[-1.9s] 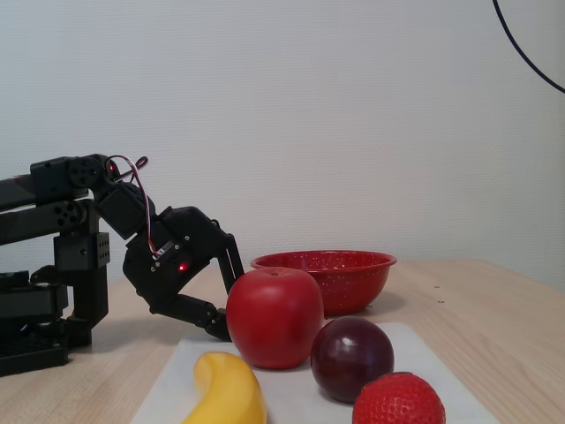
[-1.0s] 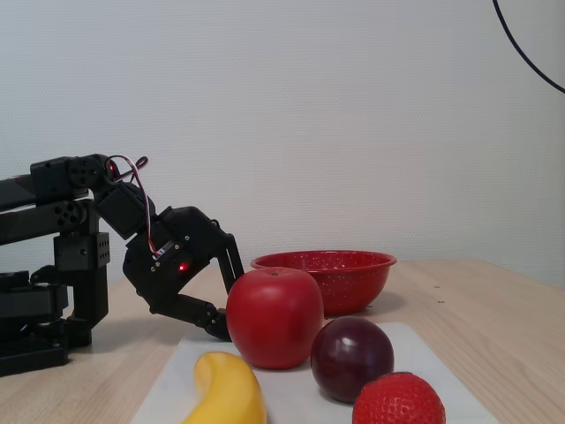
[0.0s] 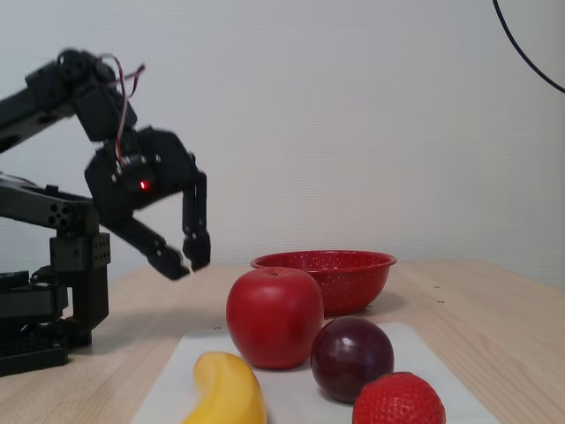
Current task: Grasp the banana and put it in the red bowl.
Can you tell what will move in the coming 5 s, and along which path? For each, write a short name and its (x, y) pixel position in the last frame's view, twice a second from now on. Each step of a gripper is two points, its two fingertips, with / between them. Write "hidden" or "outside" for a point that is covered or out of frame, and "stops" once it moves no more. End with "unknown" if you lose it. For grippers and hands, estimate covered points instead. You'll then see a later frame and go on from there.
yellow banana: (225, 402) (225, 402) (225, 402) (225, 402) (225, 402) (225, 402) (225, 402) (225, 402) (221, 403) (210, 395) (198, 380)
black robot gripper: (183, 276)/(196, 269) (174, 247)/(186, 242) (168, 236)/(179, 232) (189, 249)/(204, 246) (186, 303)/(202, 302) (162, 349)/(236, 342) (147, 387)/(288, 367) (144, 414)/(295, 402) (165, 422)/(277, 421) (173, 410)/(261, 408) (166, 386)/(255, 380)

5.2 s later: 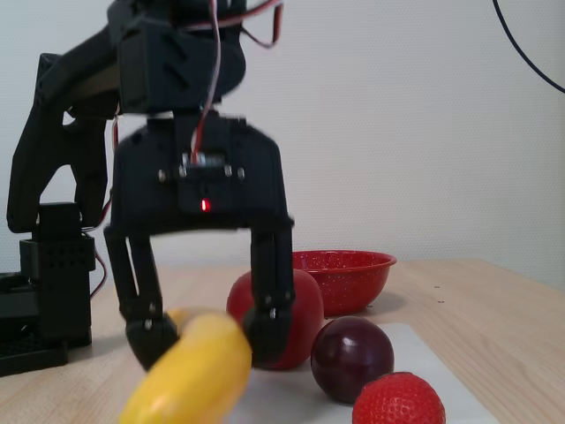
yellow banana: (194, 371) (201, 245) (268, 164) (300, 143) (299, 150) (289, 180) (296, 223) (329, 240) (333, 251) (309, 254) (310, 255)
black robot gripper: (163, 371)/(255, 364) (168, 261)/(268, 256) (243, 192)/(309, 174) (286, 165)/(323, 141) (288, 170)/(317, 145) (278, 198)/(308, 175) (285, 239)/(315, 219) (305, 254)/(331, 230) (299, 244)/(322, 225) (283, 215)/(296, 209) (247, 204)/(260, 196)

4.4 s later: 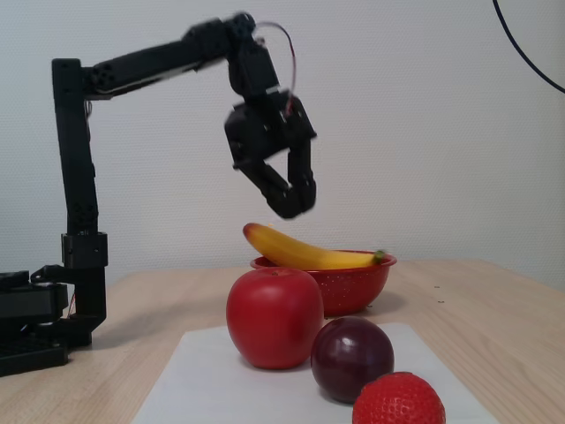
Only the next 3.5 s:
black robot gripper: (290, 217)/(304, 211) (254, 206)/(267, 199) (218, 196)/(231, 186) (218, 232)/(231, 222) (226, 281)/(240, 270) (234, 329)/(250, 318) (234, 340)/(248, 328) (233, 340)/(247, 329)

